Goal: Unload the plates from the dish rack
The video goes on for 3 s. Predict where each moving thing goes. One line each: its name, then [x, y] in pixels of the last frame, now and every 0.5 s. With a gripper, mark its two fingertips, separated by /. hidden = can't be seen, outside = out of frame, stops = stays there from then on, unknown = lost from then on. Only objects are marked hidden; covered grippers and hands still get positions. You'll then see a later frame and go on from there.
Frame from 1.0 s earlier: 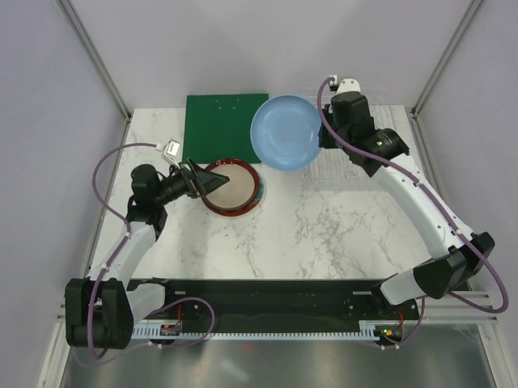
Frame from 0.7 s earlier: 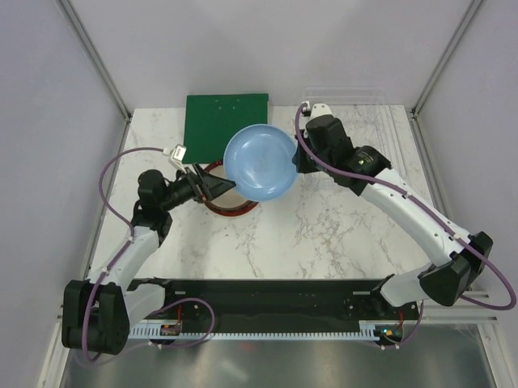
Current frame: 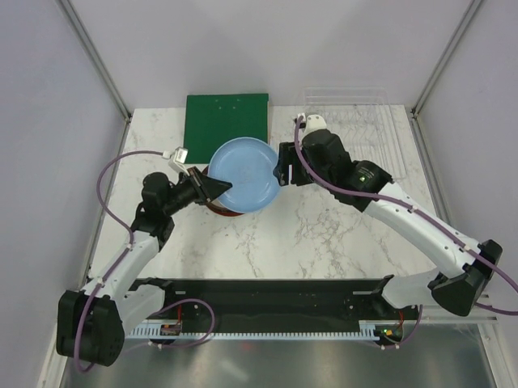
light blue plate: [244, 175] [237, 178] [232, 182] stops
robot's left gripper: [228, 184]/[230, 183] [221, 188]/[223, 187] [214, 193]/[218, 190] [204, 195]/[223, 185] [195, 188]/[216, 181] [177, 175]/[203, 175] [173, 176]/[200, 177]
robot's right gripper: [275, 171]/[296, 167] [291, 169]/[320, 165] [293, 176]/[323, 171] [294, 179]/[324, 174] [306, 177]/[336, 173] [332, 179]/[364, 177] [352, 172]/[385, 174]

